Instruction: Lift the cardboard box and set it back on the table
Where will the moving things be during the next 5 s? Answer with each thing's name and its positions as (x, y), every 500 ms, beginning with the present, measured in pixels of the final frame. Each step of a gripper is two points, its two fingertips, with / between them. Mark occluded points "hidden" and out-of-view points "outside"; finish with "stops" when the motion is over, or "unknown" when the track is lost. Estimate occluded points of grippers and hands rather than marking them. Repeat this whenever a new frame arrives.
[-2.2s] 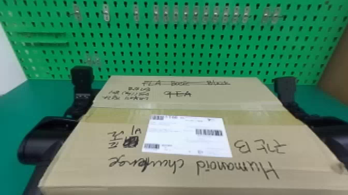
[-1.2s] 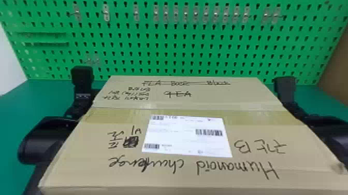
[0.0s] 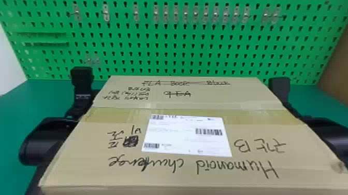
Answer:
cardboard box: (189, 142) (190, 142) (190, 142) (191, 142) (191, 142) (191, 141) (191, 139) (190, 136) (190, 133) (189, 128) (189, 124)
left gripper: (110, 88)/(87, 88) (111, 89)/(87, 89) (111, 90)/(87, 90) (112, 90)/(88, 90) (112, 90)/(89, 90) (112, 87)/(89, 87) (112, 82)/(88, 82) (111, 78)/(88, 78) (110, 72)/(87, 72) (108, 65)/(85, 65) (107, 58)/(83, 58)
right gripper: (256, 106)/(278, 106) (255, 107)/(278, 107) (255, 107)/(278, 107) (253, 107)/(276, 107) (252, 107)/(275, 107) (252, 103)/(275, 103) (252, 97)/(275, 97) (252, 92)/(275, 92) (253, 86)/(276, 86) (253, 78)/(276, 78) (253, 72)/(276, 72)

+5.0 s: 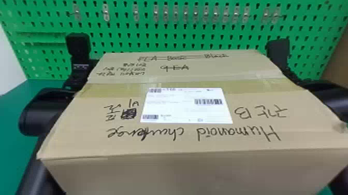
cardboard box: (189, 124) (189, 121) (188, 118) (188, 115) (188, 113) (188, 111) (188, 112) (188, 118) (188, 123) (188, 127) (188, 130)
left gripper: (107, 58)/(83, 58) (106, 53)/(82, 53) (104, 48)/(81, 48) (103, 42)/(79, 42) (102, 39)/(78, 39) (101, 35)/(77, 35) (102, 38)/(78, 38) (103, 45)/(79, 45) (103, 53)/(80, 53) (104, 58)/(81, 58) (105, 62)/(82, 62)
right gripper: (253, 72)/(276, 72) (254, 68)/(277, 68) (254, 64)/(277, 64) (254, 60)/(278, 60) (254, 57)/(278, 57) (254, 53)/(278, 53) (254, 56)/(277, 56) (253, 62)/(276, 62) (253, 69)/(275, 69) (251, 74)/(274, 74) (250, 78)/(273, 78)

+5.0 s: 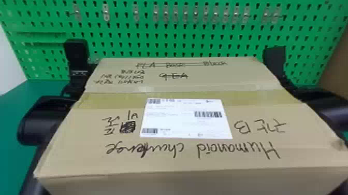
cardboard box: (188, 130) (187, 133) (187, 137) (188, 139) (189, 142) stops
left gripper: (105, 62)/(82, 62) (105, 68)/(82, 68) (105, 73)/(82, 73) (106, 76)/(82, 76) (107, 80)/(84, 80) (108, 80)/(84, 80) (108, 80)/(85, 80) (108, 80)/(85, 80) (107, 81)/(84, 81) (102, 80)/(79, 81) (95, 78)/(72, 79)
right gripper: (250, 78)/(273, 78) (249, 83)/(272, 83) (249, 87)/(272, 87) (250, 91)/(273, 91) (251, 95)/(273, 95) (251, 98)/(273, 98) (251, 100)/(273, 100) (251, 102)/(274, 102) (256, 103)/(279, 103) (269, 102)/(293, 102) (282, 103)/(309, 101)

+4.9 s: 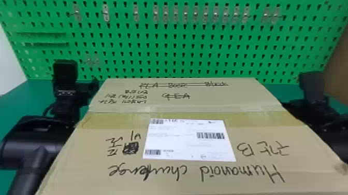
right gripper: (281, 103)/(307, 101) (286, 103)/(314, 101) (288, 102)/(316, 100) (293, 102)/(322, 100) (292, 102)/(321, 99) (287, 100)/(316, 98) (280, 99)/(308, 98) (275, 100)/(303, 100) (274, 101)/(300, 100) stops

